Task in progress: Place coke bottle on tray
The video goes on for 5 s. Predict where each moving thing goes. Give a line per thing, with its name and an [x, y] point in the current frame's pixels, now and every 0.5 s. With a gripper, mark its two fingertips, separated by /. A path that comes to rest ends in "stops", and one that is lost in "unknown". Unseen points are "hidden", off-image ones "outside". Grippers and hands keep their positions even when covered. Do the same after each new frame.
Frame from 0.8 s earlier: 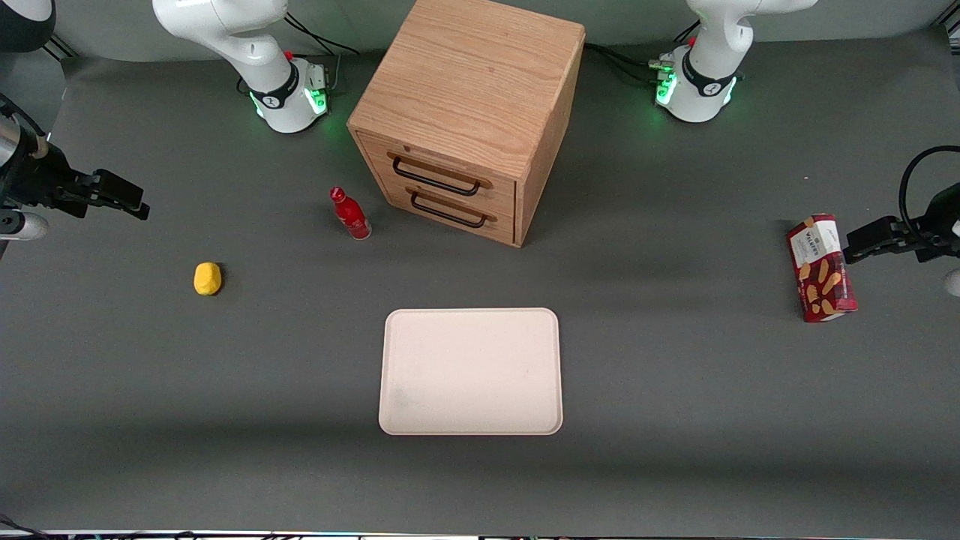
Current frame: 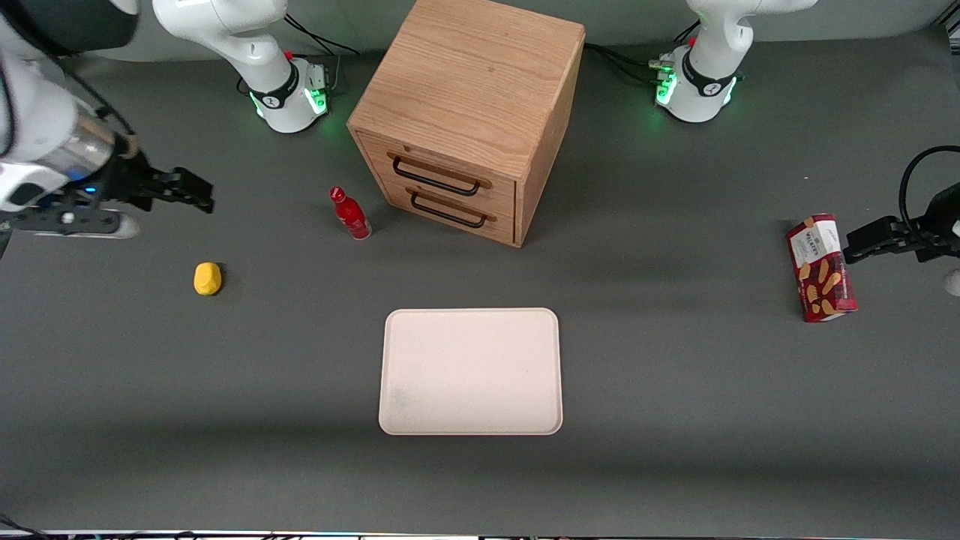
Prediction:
red coke bottle: [351, 214] [351, 214] [351, 214] [351, 214] [351, 214] [351, 214] [349, 215] [339, 215] [329, 216] [311, 253] [311, 308]
gripper: [153, 206]/[210, 208] [246, 190]/[295, 190] [288, 197]/[331, 197] [307, 198]/[348, 197] [317, 198]/[357, 198] [321, 198]/[360, 198] [335, 201]/[350, 201] [335, 202]/[349, 202] [309, 198]/[326, 198] [274, 219]/[293, 219] [280, 289]/[300, 289]

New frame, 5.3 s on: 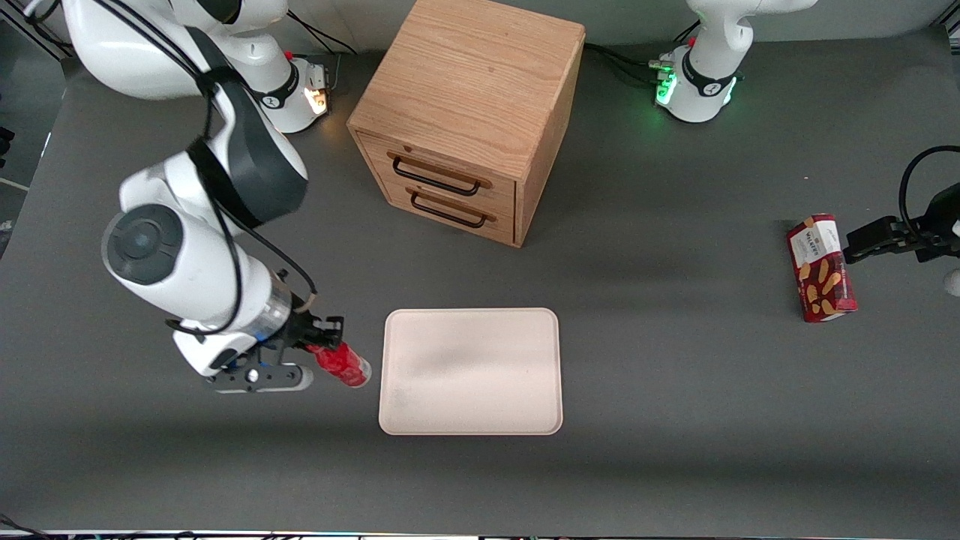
red coke bottle: [339, 361] [367, 406] [383, 409] [395, 407] [396, 402] stops
gripper: [314, 347]/[334, 346] [349, 397]/[367, 395] [362, 400]/[379, 398] [372, 393]/[389, 391] [373, 390]/[391, 388] [368, 387]/[399, 383] [357, 388]/[404, 382] [297, 342]/[348, 342] [179, 242]/[231, 250] [150, 160]/[202, 161] [137, 163]/[189, 163]

